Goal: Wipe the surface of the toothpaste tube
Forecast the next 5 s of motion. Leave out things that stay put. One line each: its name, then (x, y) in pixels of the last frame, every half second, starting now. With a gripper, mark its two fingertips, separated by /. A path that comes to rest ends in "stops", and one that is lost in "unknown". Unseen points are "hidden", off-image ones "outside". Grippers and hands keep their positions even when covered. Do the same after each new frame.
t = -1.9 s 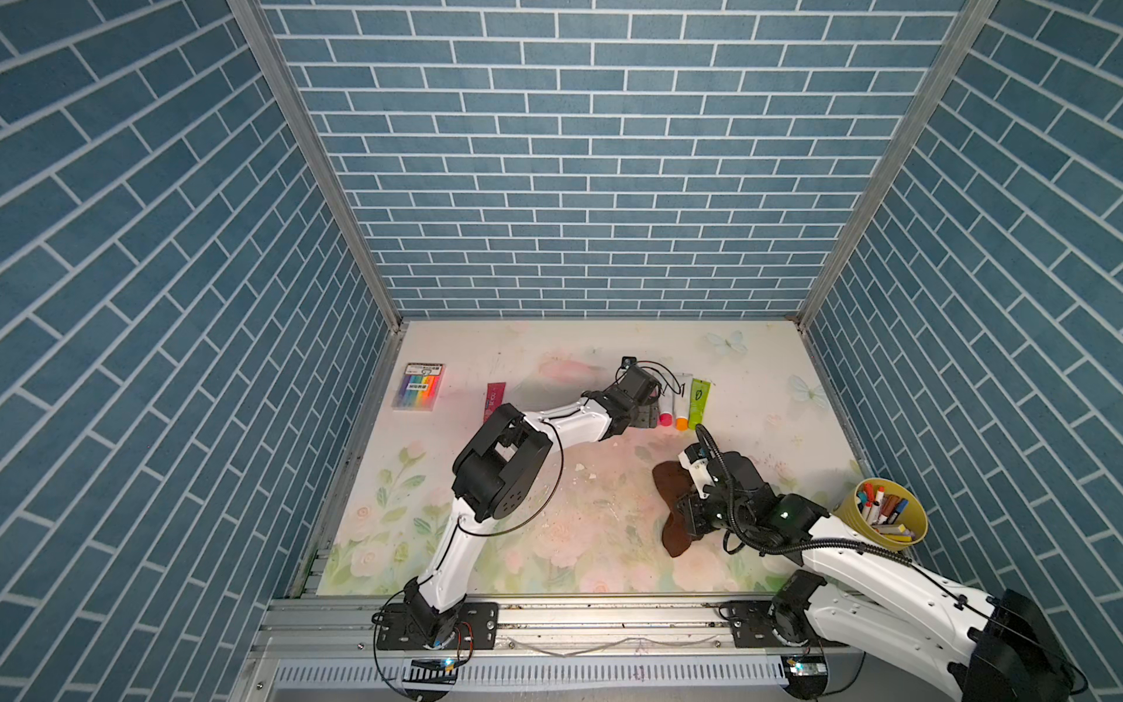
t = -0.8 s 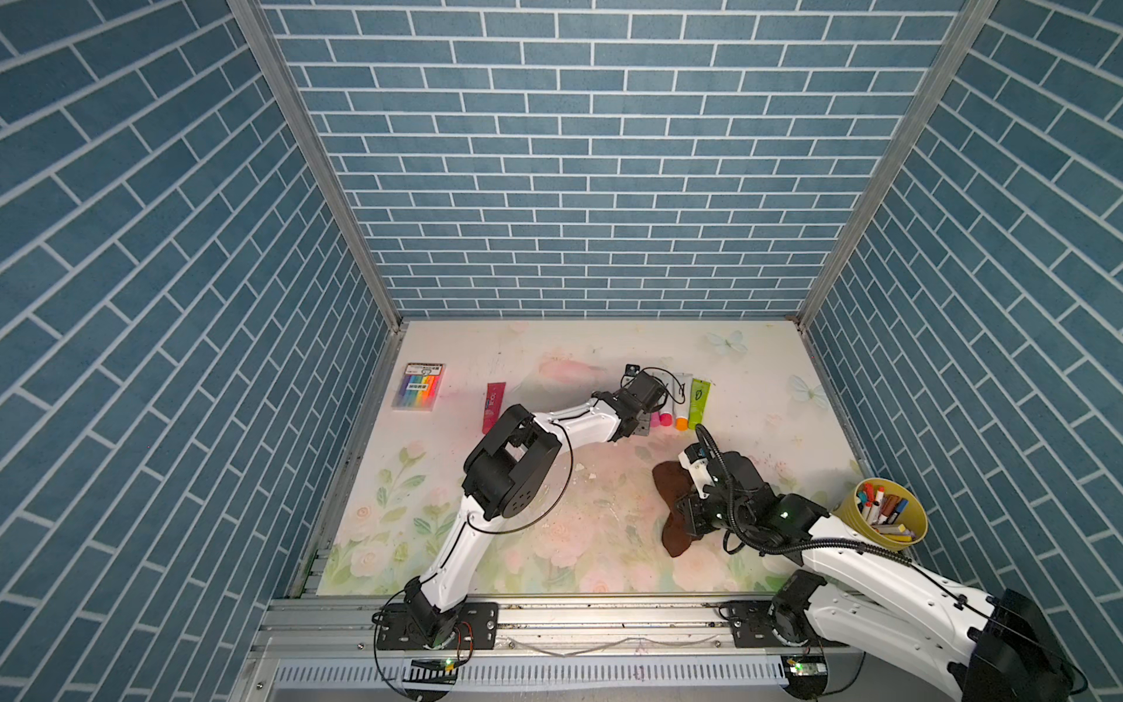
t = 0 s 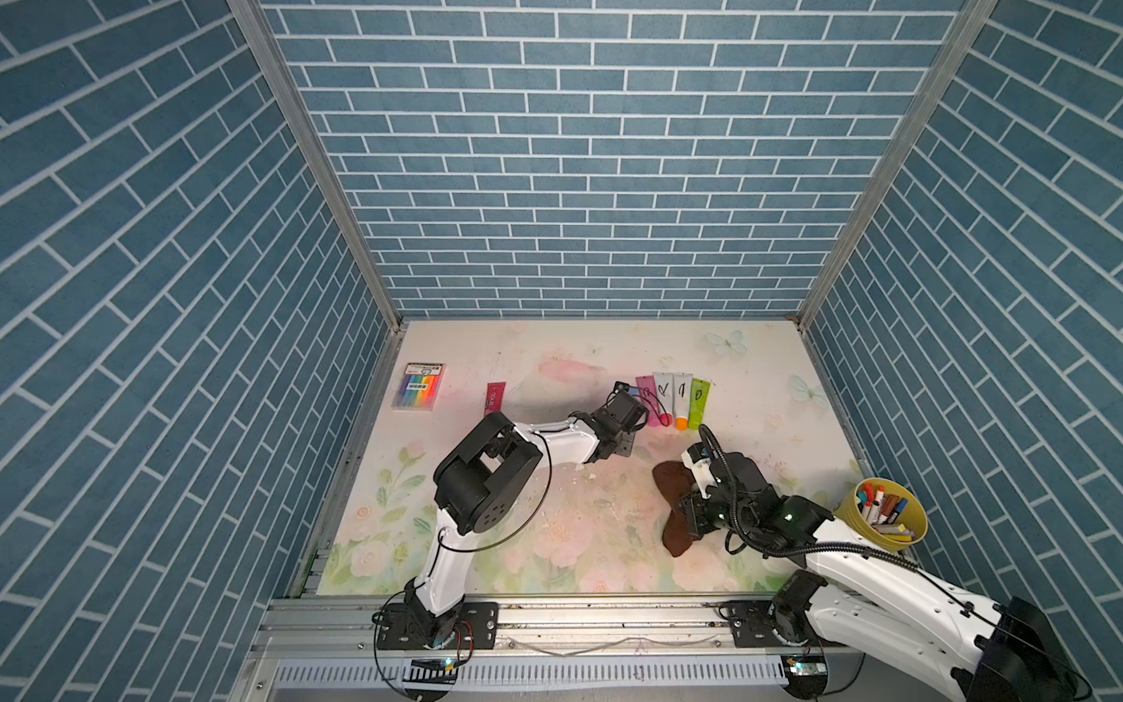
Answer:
blue toothpaste tube: (630, 404) hidden (623, 421) (619, 465) (613, 478) stops
brown cloth: (677, 507) (677, 507) (677, 507) (677, 507) (680, 504) (672, 498) (658, 492) stops
robot's left gripper: (609, 431)/(622, 434) (617, 421)/(635, 428) (612, 433)/(623, 437) (596, 486)/(607, 493) (591, 492)/(609, 507) (590, 496)/(604, 507) (595, 499)/(605, 507) stops
robot's right gripper: (676, 503)/(677, 503) (677, 503)/(678, 502) (676, 508)/(690, 505) (673, 512)/(691, 509) (676, 508)/(677, 508) (649, 477)/(650, 477) (629, 466)/(630, 466) (622, 472)/(624, 471) (614, 476)/(615, 476) (636, 468)/(637, 468) (622, 479)/(624, 479)

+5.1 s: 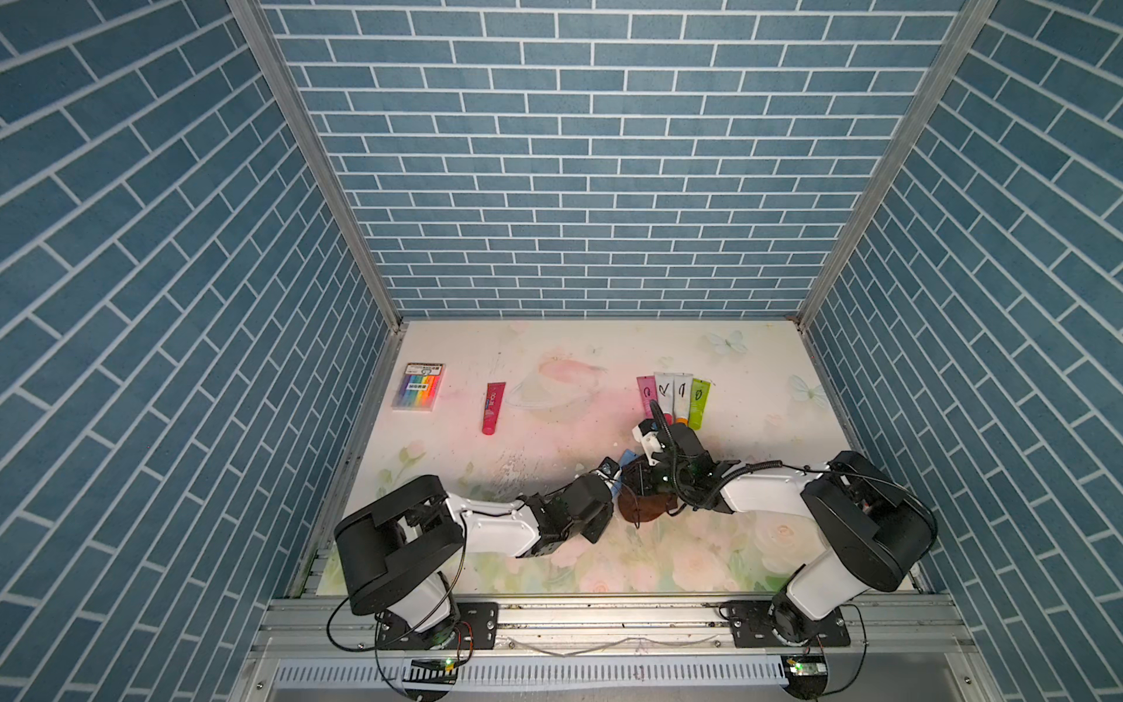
robot's right gripper: (621, 478)/(622, 478) (619, 477)/(620, 477) (616, 476)/(617, 476) (639, 464)/(640, 464) (619, 485)/(620, 484) (638, 473)/(639, 473) (632, 484)/(633, 484) (623, 486)/(624, 486) (620, 478)/(621, 478) (640, 467)/(641, 467) (622, 484)/(623, 484)

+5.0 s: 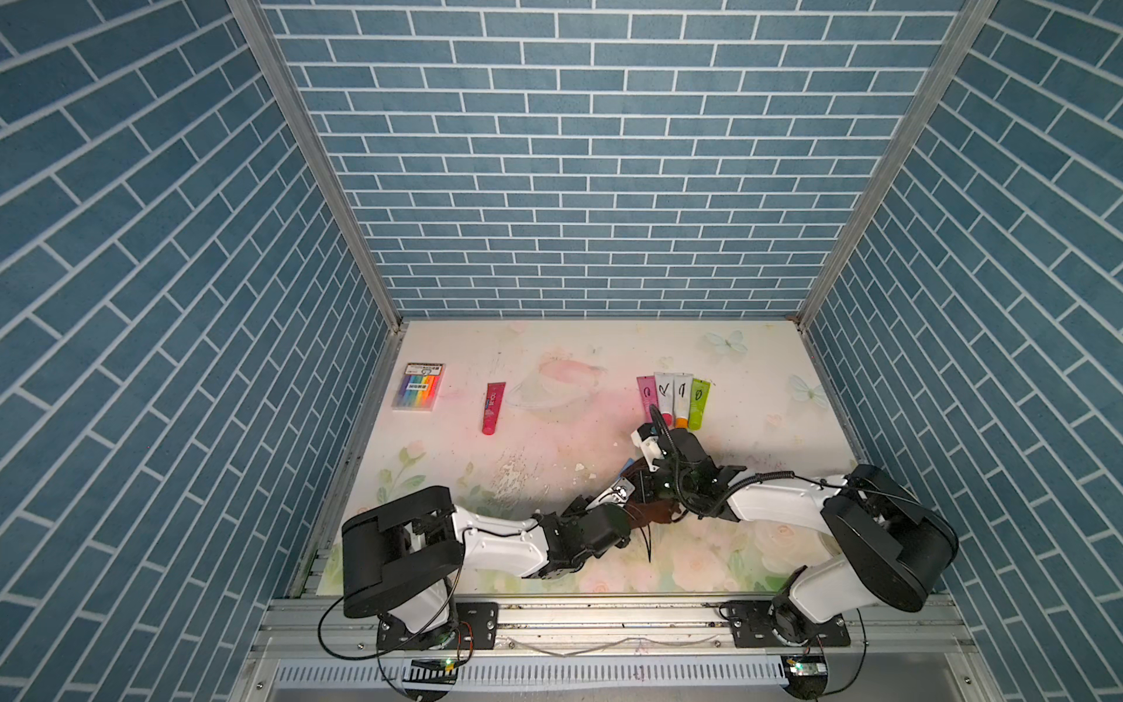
blue toothpaste tube: (614, 486) (614, 486) (612, 484) (598, 483) hidden (605, 486) (605, 486) (604, 483) hidden (579, 458) (580, 459)
brown cloth: (651, 493) (656, 491) (663, 495) (670, 504) stops
robot's left gripper: (599, 502)/(609, 512) (600, 501)/(610, 511) (598, 498)/(608, 507) (585, 501)/(597, 507) (598, 492)/(627, 502) (588, 469)/(605, 472) (593, 487)/(607, 490) (597, 485)/(601, 485) (560, 459)/(563, 460) (577, 461)/(587, 467) (589, 458)/(608, 468)
robot's right gripper: (622, 484)/(623, 484) (630, 480)/(631, 480) (653, 473)/(654, 474) (674, 493)/(676, 493) (675, 492)/(676, 492) (673, 496)/(674, 496) stops

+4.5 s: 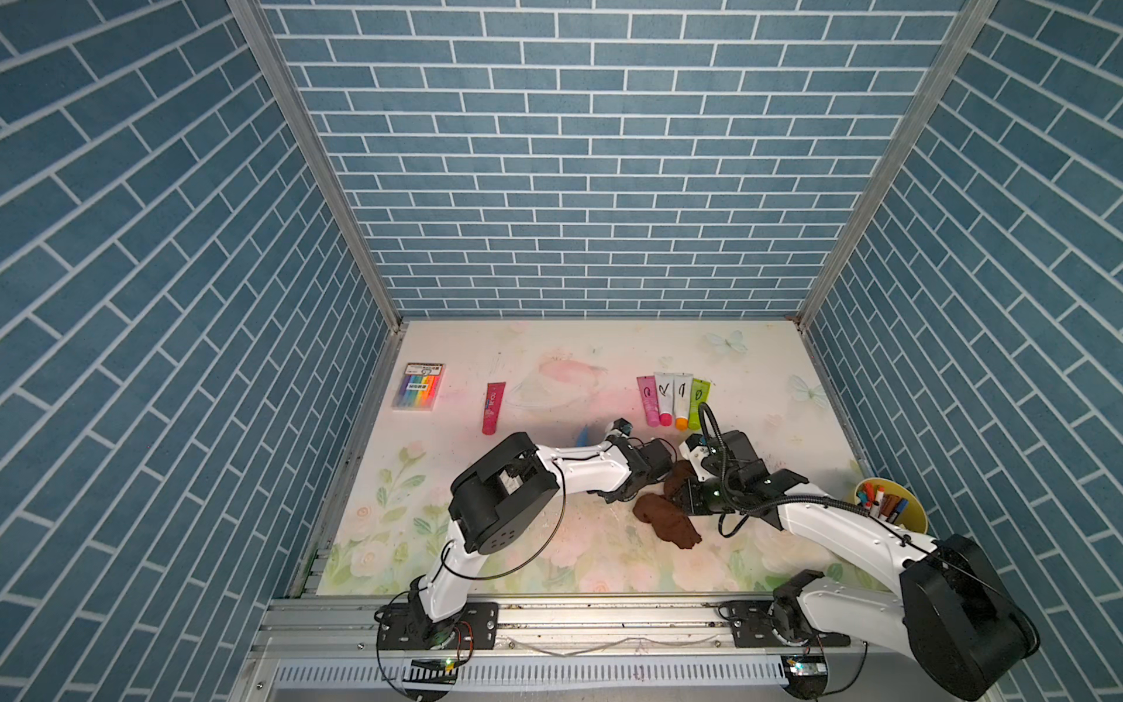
blue toothpaste tube: (579, 458) (580, 459) (581, 460) (581, 462) (595, 470) (612, 486) stops
brown cloth: (670, 505) (670, 505) (670, 505) (670, 505) (672, 507) (668, 502) (659, 497) (652, 495) (650, 497) (648, 498) (651, 506)
robot's left gripper: (577, 461)/(587, 467) (589, 458)/(608, 468) (552, 472)/(578, 478) (565, 477)/(584, 483) (580, 488)/(591, 494) (588, 496)/(609, 513) (596, 508)/(606, 516) stops
robot's right gripper: (670, 500)/(671, 500) (670, 500)/(672, 500) (670, 500)/(672, 500) (670, 501)/(671, 501) (674, 499)/(676, 499) (665, 467)/(666, 467) (642, 472)/(643, 472) (629, 479)/(630, 479) (616, 484)/(618, 483) (625, 481)/(626, 480) (626, 494)/(627, 494)

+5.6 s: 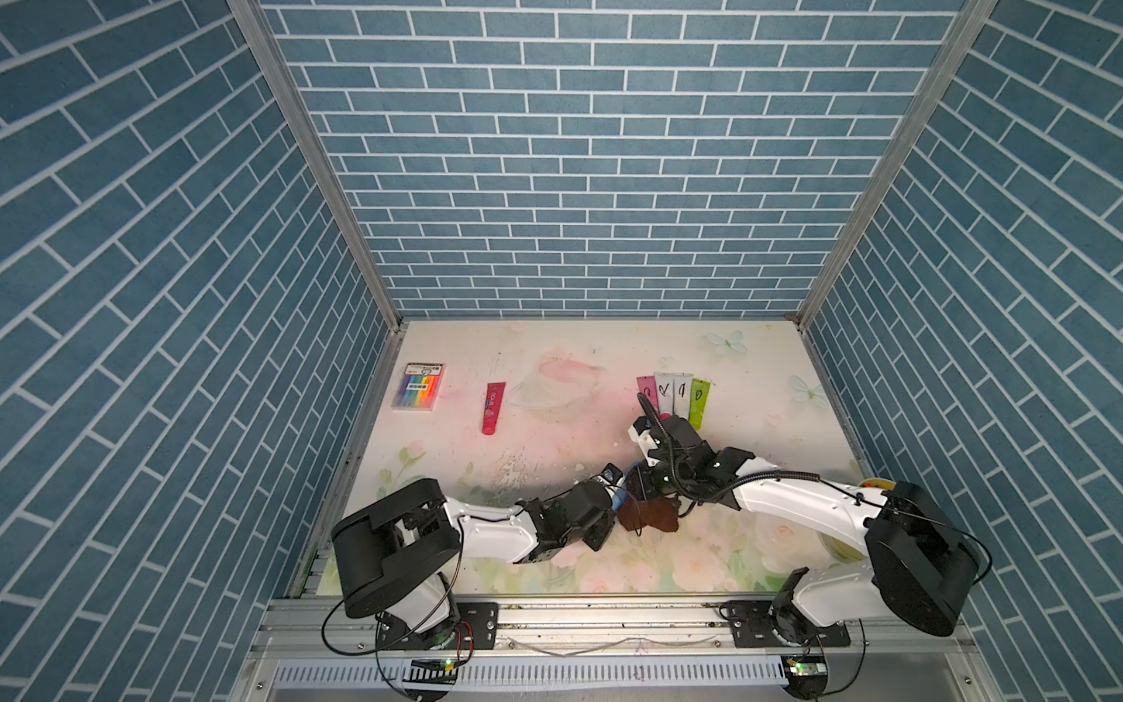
brown cloth: (651, 502) (654, 501) (656, 500) (656, 504) (649, 503) (650, 499) (653, 499) (653, 502) (663, 505) (674, 514) (674, 517)
robot's left gripper: (603, 508)/(613, 517) (604, 509)/(614, 518) (604, 509)/(614, 518) (604, 509)/(614, 518) (605, 510)/(615, 519) (602, 509)/(613, 517) (602, 509)/(613, 518) (604, 511)/(615, 521) (603, 511)/(613, 520) (564, 470)/(575, 475) (522, 428)/(534, 429)
robot's right gripper: (627, 482)/(628, 482) (622, 496)/(623, 496) (642, 485)/(643, 485) (626, 494)/(627, 494) (617, 491)/(618, 491) (621, 487)/(622, 486) (637, 479)/(638, 478) (626, 497)/(626, 497) (655, 486)/(657, 486) (659, 516)/(660, 516) (659, 512)/(661, 511)

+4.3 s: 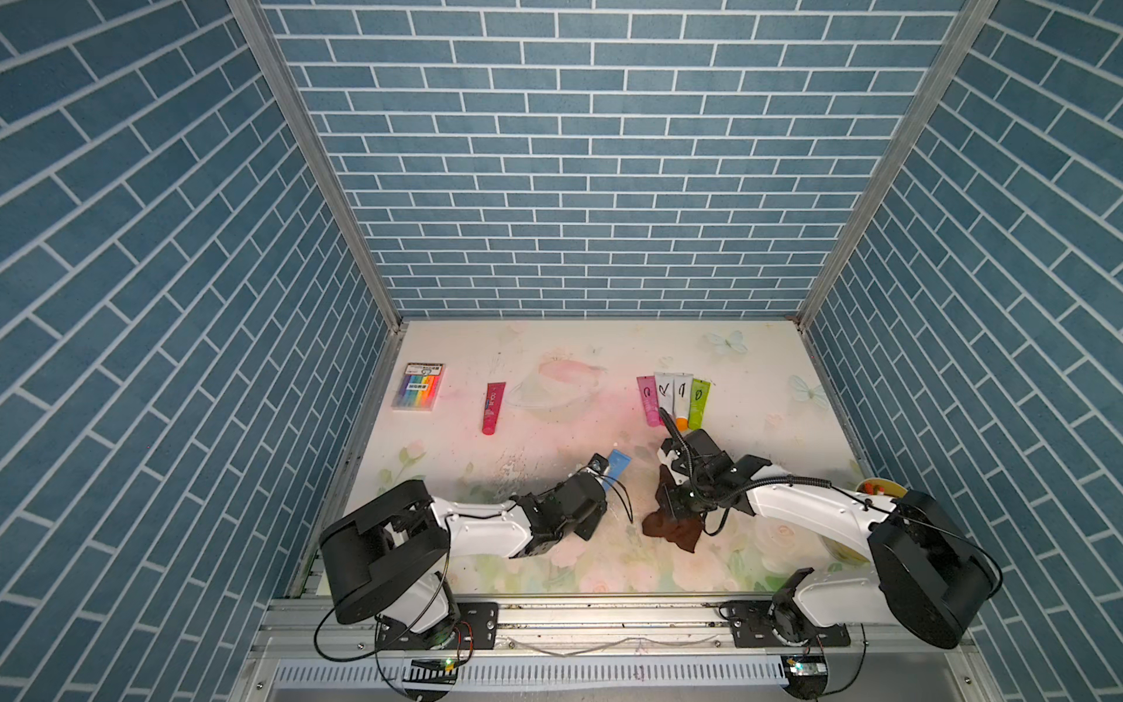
blue toothpaste tube: (605, 479) hidden hidden hidden hidden hidden (512, 407) stops
pink toothpaste tube: (649, 400) (649, 400) (649, 400) (649, 400) hidden hidden hidden hidden hidden (648, 404) (625, 448)
robot's left gripper: (586, 496)/(597, 503) (547, 429)/(558, 431) (507, 428)/(519, 429) (503, 426)/(517, 427) (491, 425)/(529, 423) (551, 397)/(592, 394) (639, 395)/(672, 398) (642, 398)/(665, 400) (639, 411)/(659, 413) (634, 415)/(646, 416) (604, 454)/(616, 459)
robot's right gripper: (662, 506)/(663, 506) (660, 512)/(661, 512) (659, 514)/(660, 514) (658, 515)/(659, 515) (660, 511)/(661, 510) (695, 485)/(696, 485) (706, 485)/(707, 485) (707, 486)/(708, 486) (707, 486)/(708, 486) (707, 486)/(708, 486) (694, 485)/(695, 485)

